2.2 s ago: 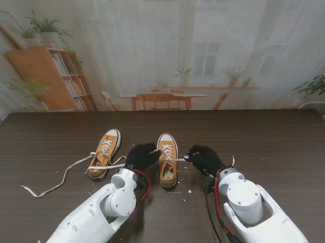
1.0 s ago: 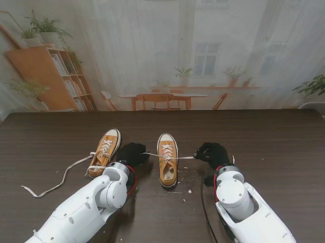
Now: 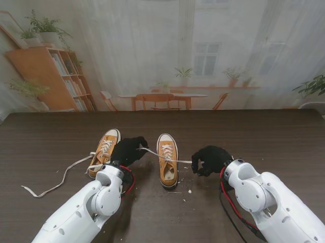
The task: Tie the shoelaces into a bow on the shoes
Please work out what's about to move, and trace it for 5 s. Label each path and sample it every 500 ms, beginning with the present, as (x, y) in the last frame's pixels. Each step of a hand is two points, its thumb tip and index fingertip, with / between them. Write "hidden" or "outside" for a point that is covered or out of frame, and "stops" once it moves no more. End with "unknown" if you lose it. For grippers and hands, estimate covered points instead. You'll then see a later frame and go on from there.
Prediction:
left robot hand: (148, 149)/(147, 144) (147, 148)/(148, 142) (154, 154)/(159, 145) (163, 156)/(168, 146) (168, 159)/(175, 149) (171, 161)/(177, 152) (173, 162)/(180, 156) (174, 165)/(181, 158) (173, 167)/(179, 159) (171, 167)/(177, 159) (169, 167)/(175, 159)
right robot hand: (199, 174)/(195, 171) (205, 171)/(196, 156) (198, 165)/(188, 142) (191, 158)/(183, 140) (188, 155)/(180, 138) (185, 153)/(178, 137) (182, 150)/(177, 135) (177, 149)/(175, 135) (174, 147)/(173, 136) (172, 146)/(173, 138) (170, 144)/(173, 140)

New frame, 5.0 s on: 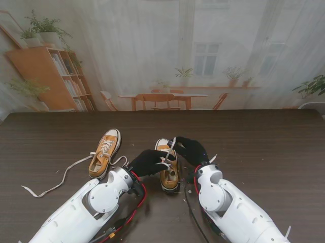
white shoelace: (168, 157) (167, 158) (165, 159) (164, 161) (164, 163) (164, 165) (164, 164) (164, 161) stops
left robot hand: (169, 167)/(175, 159) (158, 156)/(159, 148) (147, 151)/(145, 145) (142, 157)/(142, 153) (143, 168)/(148, 167) (145, 179)/(153, 182) (144, 182)/(157, 179) (142, 179)/(161, 164) (144, 175)/(164, 155) (151, 172)/(166, 153) (158, 168)/(167, 151)
right robot hand: (170, 144)/(173, 140) (171, 145)/(173, 141) (172, 146)/(175, 142) (173, 147)/(176, 143) (173, 148)/(177, 144) (174, 149)/(177, 144) (174, 149)/(177, 145) (173, 150)/(176, 145) (172, 151)/(175, 146) (168, 154)/(171, 148) (164, 157)/(167, 150)

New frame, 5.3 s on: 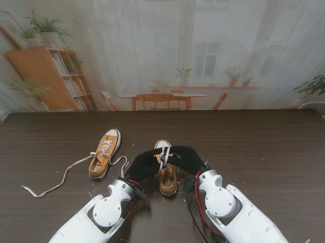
white shoelace: (165, 158) (165, 159) (165, 159) (165, 159) (166, 159) (166, 159) (166, 161) (166, 163) stops
left robot hand: (162, 166)/(169, 150) (163, 166)/(169, 150) (163, 167)/(169, 149) (163, 167)/(170, 149) (163, 165)/(169, 149) (163, 165)/(168, 149) (164, 166)/(169, 150) (164, 166)/(169, 152) (165, 166)/(169, 154) (165, 166)/(164, 157) (162, 168)/(161, 160)
right robot hand: (162, 158)/(165, 151) (163, 163)/(165, 152) (163, 166)/(165, 153) (162, 165)/(165, 153) (161, 162)/(165, 152) (163, 163)/(166, 153) (164, 166)/(166, 155) (164, 171)/(166, 157) (165, 174)/(166, 158) (164, 174)/(166, 160) (164, 170)/(166, 160)

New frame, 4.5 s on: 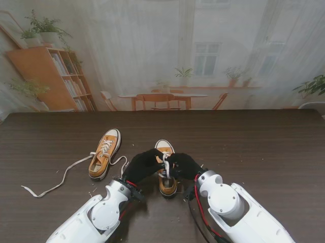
left robot hand: (165, 166)/(164, 157) (162, 168)/(160, 160) (160, 167)/(161, 157) (161, 166)/(163, 156) (162, 166)/(166, 157) (161, 166)/(165, 155) (160, 167)/(164, 155) (160, 167)/(163, 158) (160, 167)/(161, 161) (158, 166)/(156, 161) (159, 170)/(158, 164)

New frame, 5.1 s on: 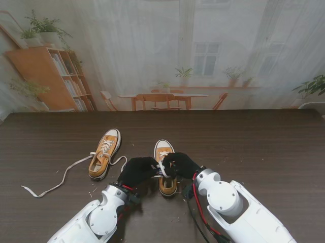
left robot hand: (159, 171)/(158, 165) (158, 170)/(159, 162) (157, 169)/(157, 161) (156, 170)/(153, 162) (160, 174)/(157, 167) (159, 173)/(160, 165) (159, 173)/(162, 162) (159, 174)/(163, 158) (159, 173)/(165, 157) (160, 172)/(165, 159) (161, 171)/(164, 160)

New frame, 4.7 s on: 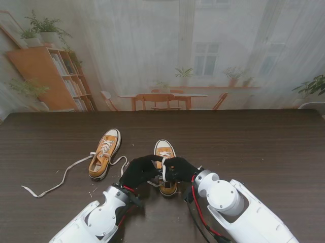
left robot hand: (160, 172)/(165, 159) (161, 170)/(163, 160) (159, 169)/(159, 161) (158, 167)/(160, 157) (159, 165)/(162, 152) (160, 166)/(164, 155) (161, 168)/(166, 158) (161, 169)/(163, 160) (158, 169)/(157, 161) (159, 169)/(159, 158) (160, 167)/(160, 157)
right robot hand: (161, 178)/(164, 163) (163, 176)/(164, 163) (164, 172)/(163, 162) stops

